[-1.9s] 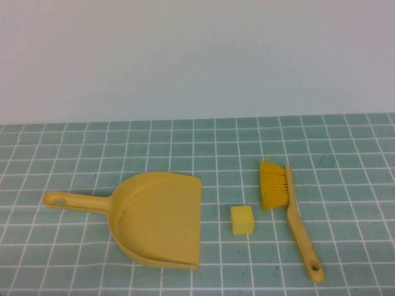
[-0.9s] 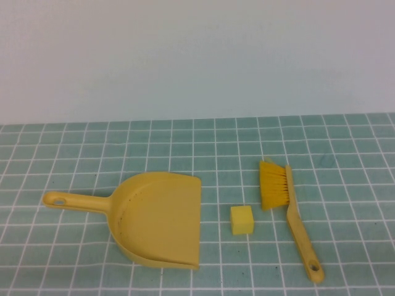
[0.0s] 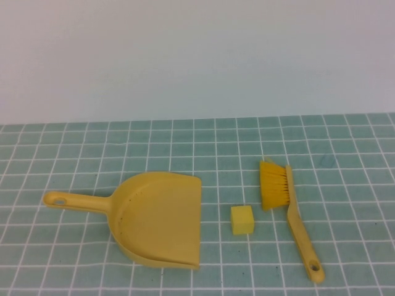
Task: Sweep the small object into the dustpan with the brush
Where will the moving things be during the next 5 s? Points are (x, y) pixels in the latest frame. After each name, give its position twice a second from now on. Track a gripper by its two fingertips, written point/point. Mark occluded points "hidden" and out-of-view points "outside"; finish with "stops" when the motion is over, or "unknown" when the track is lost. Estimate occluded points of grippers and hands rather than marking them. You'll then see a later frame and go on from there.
yellow brush: (290, 213) (290, 213) (290, 213) (290, 213) (290, 213) (289, 213) (271, 208) (197, 176) (134, 153) (119, 164) (104, 175)
robot's left gripper: outside outside (8, 242)/(8, 242) (8, 242)/(9, 242) (10, 242)/(11, 242) (10, 242)/(10, 242) (18, 235)/(18, 235) (88, 222)/(93, 203) (87, 211)/(92, 193) (94, 199)/(99, 181) (110, 189)/(115, 171)
robot's right gripper: outside outside (315, 234)/(315, 234) (299, 243)/(311, 238) (298, 248)/(322, 237) (299, 258)/(318, 250) (304, 257)/(314, 253) (272, 196)/(282, 191) (170, 223)/(181, 212) (152, 248)/(164, 236) (145, 255)/(157, 244)

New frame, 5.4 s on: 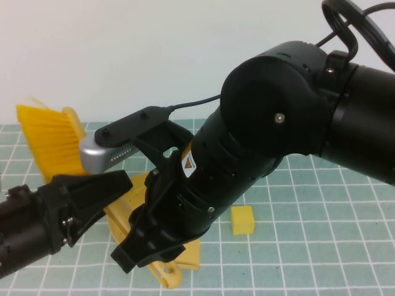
yellow brush: (93, 184) (98, 183) (103, 183) (108, 185) (112, 189) (115, 191) (120, 187) (182, 166) (275, 170) (312, 192) (309, 199)
robot's left gripper: (124, 183)/(126, 172) (130, 179)/(130, 179) (131, 180)/(131, 180) (138, 185)/(138, 185) (142, 190)/(142, 190) (145, 193)/(145, 193) (149, 205)/(146, 192) (146, 208)/(148, 197) (71, 178)/(71, 178) (70, 166)/(81, 171) (81, 172)/(99, 197)
robot's right gripper: (137, 255)/(149, 243) (134, 252)/(148, 240) (171, 223)/(199, 200) (197, 237)/(209, 230) (164, 263)/(171, 259) (132, 293)/(138, 288) (131, 286)/(133, 284) (190, 201)/(192, 203) (286, 220)/(293, 219) (339, 251)/(348, 246) (334, 256)/(343, 251)

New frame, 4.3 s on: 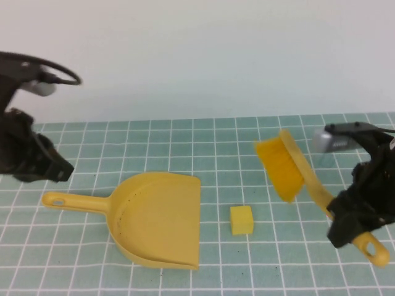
yellow brush: (314, 189) (310, 197) (307, 204) (308, 206) (323, 204) (335, 214) (304, 232) (247, 216) (249, 211) (258, 217) (268, 222)
yellow dustpan: (143, 218) (143, 218) (143, 218) (143, 215) (150, 211) (165, 216) (176, 221) (179, 220) (184, 217) (182, 219) (180, 220)
small yellow cube: (242, 220) (242, 220) (242, 220) (242, 220) (242, 220) (243, 220) (230, 218) (175, 210) (175, 215) (176, 219) (176, 223)
robot's left gripper: (67, 171)/(67, 171) (73, 170)/(94, 193) (80, 177)/(93, 204) (86, 196)/(93, 220) (97, 221)/(97, 221) (111, 214)/(111, 214) (128, 220)/(128, 220) (132, 217)/(132, 217) (127, 204)/(128, 223) (111, 193)/(114, 212) (115, 157)/(115, 157)
robot's right gripper: (334, 240)/(343, 237) (332, 256)/(341, 251) (335, 257)/(344, 252) (337, 257)/(346, 252) (343, 250)/(353, 245) (368, 256)/(378, 251) (338, 281)/(348, 275) (253, 253)/(263, 249) (265, 254)/(275, 249) (281, 233)/(292, 230) (284, 263)/(294, 262)

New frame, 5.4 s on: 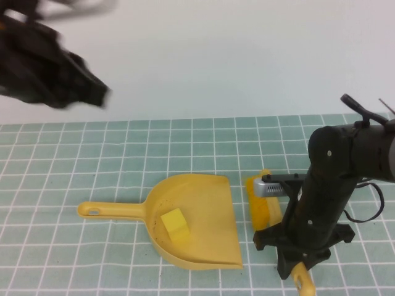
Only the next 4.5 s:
robot's left gripper: (87, 79)/(87, 79) outside outside outside outside outside outside outside stops
robot's right gripper: (282, 273)/(294, 272) (277, 281)/(304, 277) (314, 253)/(324, 251) outside outside outside outside outside outside outside

